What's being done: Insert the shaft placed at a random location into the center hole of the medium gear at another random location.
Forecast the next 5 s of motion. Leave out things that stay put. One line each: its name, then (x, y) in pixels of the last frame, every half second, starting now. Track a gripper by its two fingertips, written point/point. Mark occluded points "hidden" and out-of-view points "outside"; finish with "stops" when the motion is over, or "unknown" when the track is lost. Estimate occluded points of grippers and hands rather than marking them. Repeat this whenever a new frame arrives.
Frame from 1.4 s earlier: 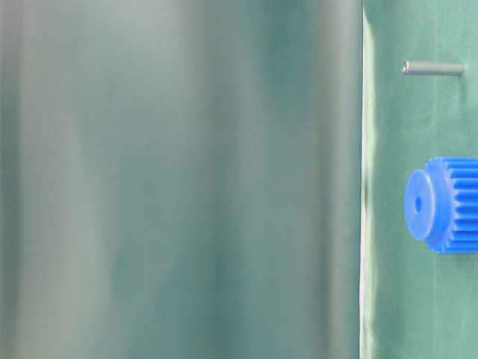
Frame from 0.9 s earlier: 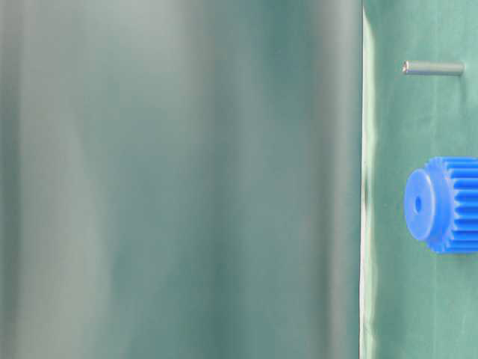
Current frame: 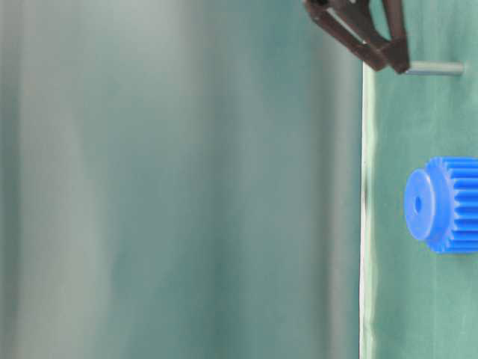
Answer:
silver metal shaft: (433, 68) (424, 69) (414, 69) (402, 70) (377, 70) (372, 129) (368, 190) (377, 204) (410, 204) (433, 204) (437, 204)
black robot gripper: (403, 70)/(381, 67) (396, 72)/(381, 70) (390, 74)/(381, 72) (379, 76)/(377, 74) (355, 77)/(353, 75) (350, 137)/(348, 136) (347, 200)/(344, 198) (355, 213)/(353, 212) (389, 213)/(386, 211) (411, 215)/(408, 213) (410, 218)/(403, 213)

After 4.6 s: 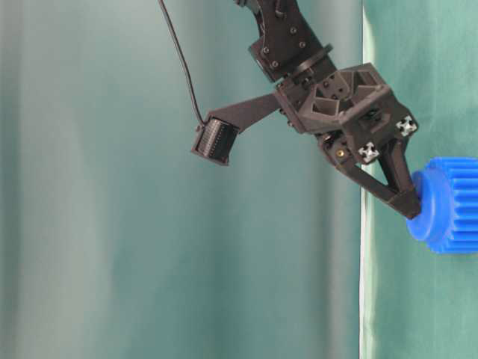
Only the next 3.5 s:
black robot gripper: (415, 215)/(412, 214) (408, 219)/(400, 213) (388, 223)/(378, 213) (305, 193)/(301, 189) (287, 110)/(283, 109) (253, 21)/(259, 10) (251, 11)/(250, 9) (252, 11)/(251, 9)

